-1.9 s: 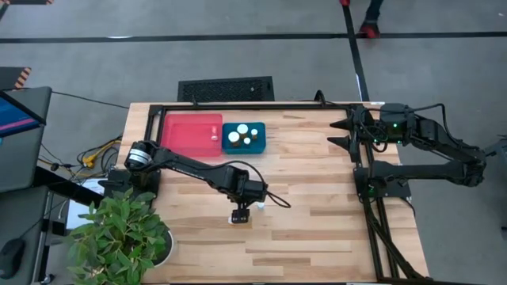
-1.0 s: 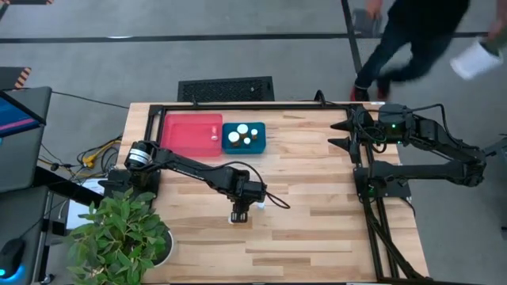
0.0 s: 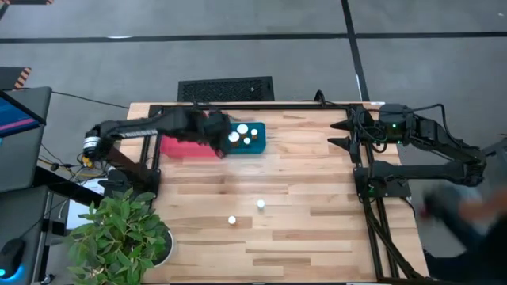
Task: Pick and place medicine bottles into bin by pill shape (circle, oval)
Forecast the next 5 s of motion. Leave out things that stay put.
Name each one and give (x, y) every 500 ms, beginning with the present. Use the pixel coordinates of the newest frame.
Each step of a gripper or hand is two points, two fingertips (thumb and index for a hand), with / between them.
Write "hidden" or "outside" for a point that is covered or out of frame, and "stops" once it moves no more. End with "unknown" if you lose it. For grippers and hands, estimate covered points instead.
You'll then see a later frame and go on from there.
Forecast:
robot's left gripper: (216, 134)/(221, 139) (201, 122)/(206, 124) (201, 125)/(205, 128) (204, 124)/(209, 126) (205, 123)/(210, 126) (205, 123)/(214, 128) (219, 120)/(229, 129) (241, 173)/(243, 187) (235, 203)/(236, 221) (236, 212)/(235, 230) (234, 213)/(233, 227)

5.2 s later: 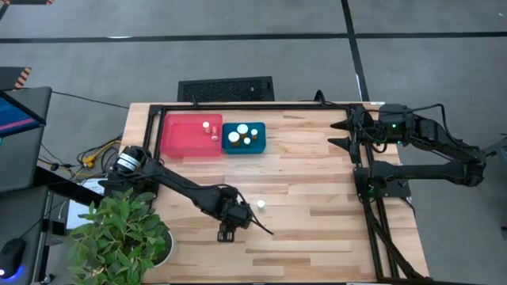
robot's left gripper: (235, 213)/(234, 224) (234, 215)/(234, 221) (224, 170)/(227, 175) (193, 129)/(198, 132) (190, 127)/(195, 129) (193, 131)/(198, 133) (197, 130)/(202, 131) (195, 129)/(204, 133) (206, 127)/(218, 135) (254, 158)/(257, 174) (266, 191)/(264, 208)

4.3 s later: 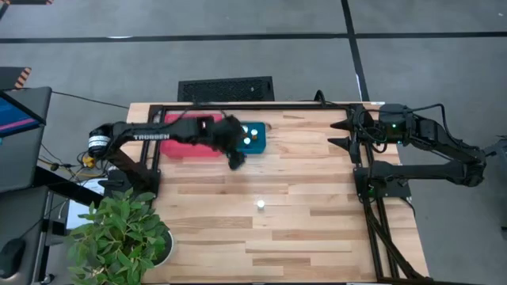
robot's left gripper: (238, 142)/(245, 155) (259, 183)/(259, 199) (264, 198)/(261, 214) (262, 197)/(259, 210) (263, 199)/(260, 208) (264, 201)/(262, 206) (262, 200)/(261, 204) (266, 190)/(260, 201) (262, 192)/(255, 201) (261, 196)/(259, 199) (260, 190)/(257, 197)

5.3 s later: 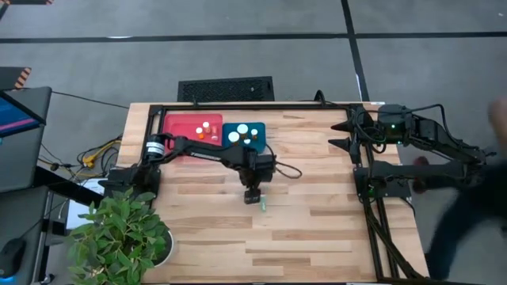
robot's left gripper: (255, 186)/(256, 197) (258, 189)/(266, 196) (258, 191)/(269, 195) (259, 197)/(270, 199) (259, 193)/(270, 196) (262, 195)/(267, 196) (266, 179)/(271, 180) (231, 142)/(236, 143) (204, 136)/(210, 136) (188, 131)/(193, 130) (178, 123)/(183, 123)

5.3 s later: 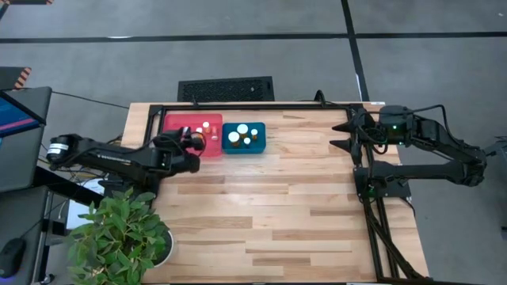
robot's left gripper: (184, 127)/(189, 127) (185, 129)/(190, 130) (187, 132)/(192, 132) (185, 131)/(190, 131) (186, 132)/(191, 133) (187, 134)/(192, 134) (189, 131)/(196, 132) (199, 127)/(207, 129) (210, 119)/(217, 122) (177, 107)/(182, 112) (181, 136)/(182, 142)
robot's right gripper: (328, 142)/(332, 129) (328, 142)/(332, 129) (328, 142)/(331, 130) (328, 142)/(331, 130) (328, 142)/(331, 130) (328, 142)/(331, 130) (328, 142)/(331, 130) (328, 142)/(331, 129) (327, 140)/(330, 128) (329, 120)/(333, 105) (324, 131)/(325, 118)

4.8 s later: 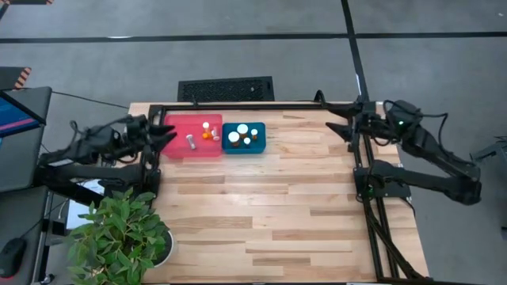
human hand: outside outside outside outside outside outside outside outside (0, 277)/(5, 260) (0, 272)/(4, 253) (0, 266)/(3, 245)
robot's left gripper: (175, 125)/(178, 131) (187, 147)/(187, 152) (192, 154)/(192, 160) (192, 154)/(193, 160) (191, 151)/(192, 158) (198, 162)/(198, 170) stops
robot's right gripper: (326, 123)/(329, 110) (321, 140)/(321, 128) (325, 153)/(321, 143) (326, 152)/(325, 140) (321, 156)/(321, 145) (319, 159)/(319, 147) stops

